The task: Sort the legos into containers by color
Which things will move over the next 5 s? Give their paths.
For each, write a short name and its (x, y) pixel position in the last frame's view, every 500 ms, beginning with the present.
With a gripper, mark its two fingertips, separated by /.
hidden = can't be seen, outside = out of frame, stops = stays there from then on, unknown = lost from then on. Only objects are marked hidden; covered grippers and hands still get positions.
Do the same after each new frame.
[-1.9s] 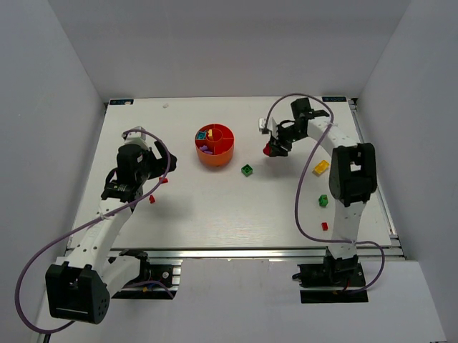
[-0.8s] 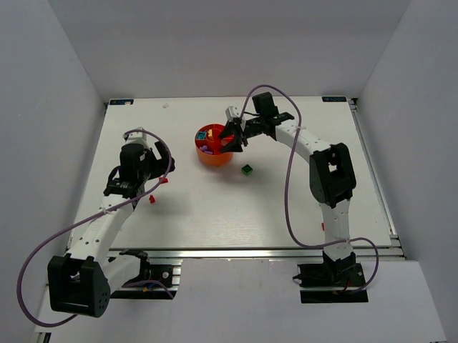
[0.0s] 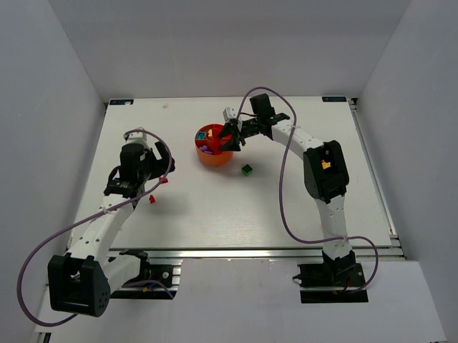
robot's right gripper: (218, 149)/(215, 139) (218, 150)/(216, 138) (218, 151)/(216, 137) (219, 145)/(218, 138) (223, 147)/(221, 138) (224, 151)/(219, 142) (225, 155)/(216, 139) (223, 145)/(234, 128) (221, 137)/(239, 130) (216, 141)/(232, 134) (220, 140)/(228, 136)

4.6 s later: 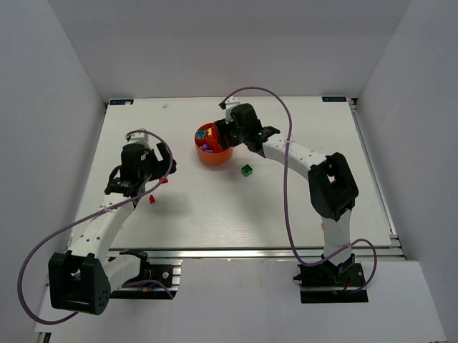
robot's left gripper: (153, 168)/(174, 162) (153, 168)/(174, 162) (153, 168)/(174, 162) (153, 168)/(174, 162) (153, 168)/(174, 162) (153, 168)/(174, 162) (153, 168)/(174, 162) (153, 168)/(174, 162) (153, 168)/(174, 162) (161, 174)/(166, 172) (144, 195)/(161, 185)
robot's right gripper: (218, 141)/(231, 135) (220, 140)/(227, 136) (213, 143)/(216, 135) (215, 139)/(213, 130) (224, 154)/(220, 146) (222, 153)/(218, 145) (220, 149)/(217, 141) (222, 148)/(218, 140) (224, 154)/(218, 137) (232, 143)/(232, 143) (271, 153)/(275, 150)

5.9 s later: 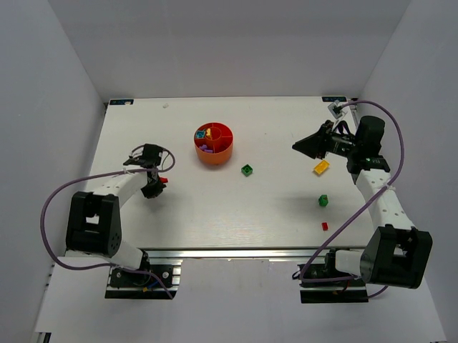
robot's left gripper: (154, 196)/(155, 195) (150, 183)/(171, 176) (147, 191)/(164, 186) (149, 192)/(160, 189) (154, 191)/(155, 191) (188, 162)/(190, 161) (223, 141)/(224, 141) (220, 142)/(222, 142) (222, 142)/(223, 142) (176, 155)/(199, 156) (164, 158)/(188, 158)
robot's right gripper: (293, 145)/(295, 143) (295, 144)/(297, 142) (297, 143)/(300, 141) (300, 143)/(302, 141) (302, 142)/(304, 141) (302, 141)/(304, 140) (303, 141)/(305, 140) (304, 141)/(306, 139) (304, 143)/(308, 140) (317, 161)/(329, 155) (323, 211)/(331, 208)

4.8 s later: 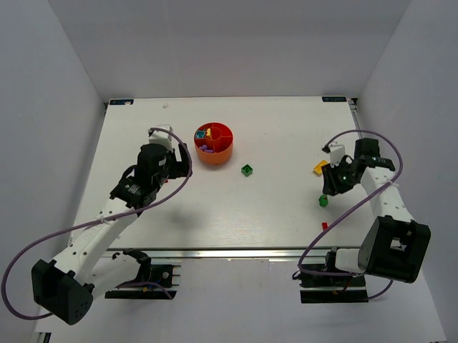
robot's left gripper: (166, 160)/(190, 160) (163, 158)/(187, 157) (163, 158)/(187, 157) (163, 158)/(187, 157) (164, 165)/(187, 163) (157, 170)/(180, 168) (155, 171)/(179, 168) (155, 173)/(178, 169) (156, 182)/(174, 175) (157, 185)/(174, 180) (160, 182)/(172, 179)
robot's right gripper: (323, 192)/(330, 189) (320, 223)/(331, 218) (322, 229)/(331, 224) (324, 225)/(327, 223) (277, 162)/(279, 159) (226, 136)/(228, 134) (219, 140)/(221, 137) (219, 146)/(225, 138) (249, 146)/(256, 138) (275, 153)/(285, 145) (282, 151)/(291, 144)

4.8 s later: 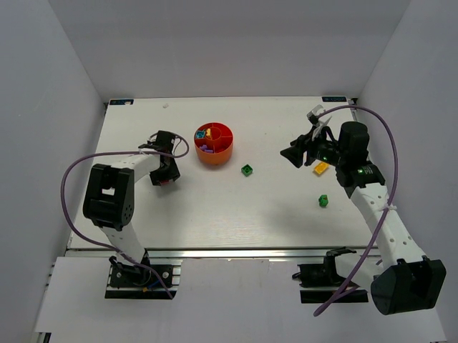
robot's left gripper: (159, 184)/(172, 180) (161, 180)/(168, 178) (191, 163)/(198, 162) (222, 148)/(229, 146) (224, 136)/(230, 130) (219, 142)/(226, 137) (217, 147)/(227, 138) (225, 146)/(228, 143) (195, 164)/(215, 171) (175, 158)/(199, 164) (173, 158)/(196, 164)
robot's right gripper: (281, 151)/(290, 143) (283, 152)/(292, 145) (286, 152)/(293, 146) (288, 151)/(296, 145) (289, 150)/(297, 144) (291, 150)/(299, 144) (292, 150)/(300, 144) (297, 149)/(307, 143) (308, 156)/(326, 160) (317, 161)/(334, 171) (318, 161)/(333, 169)

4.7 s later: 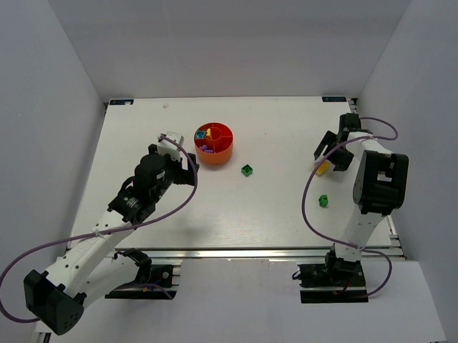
yellow lego brick: (321, 167) (321, 169) (278, 138) (232, 131) (212, 133) (209, 131) (214, 129) (215, 129) (213, 132) (210, 136) hidden
robot's left gripper: (174, 158)/(198, 164) (172, 158)/(196, 165) (170, 159)/(195, 165) (162, 160)/(187, 164) (161, 159)/(186, 163) (161, 160)/(186, 164) (161, 160)/(186, 164) (161, 160)/(186, 164) (162, 160)/(186, 164) (182, 163)/(193, 167) (227, 159)/(242, 169)
robot's right gripper: (317, 160)/(334, 169) (320, 165)/(327, 169) (287, 138)/(294, 139) (218, 126)/(221, 120) (205, 128)/(207, 122) (202, 131)/(202, 124) (209, 127)/(209, 121) (209, 127)/(210, 122) (209, 128)/(210, 121) (212, 129)/(214, 122) (285, 113)/(291, 110)

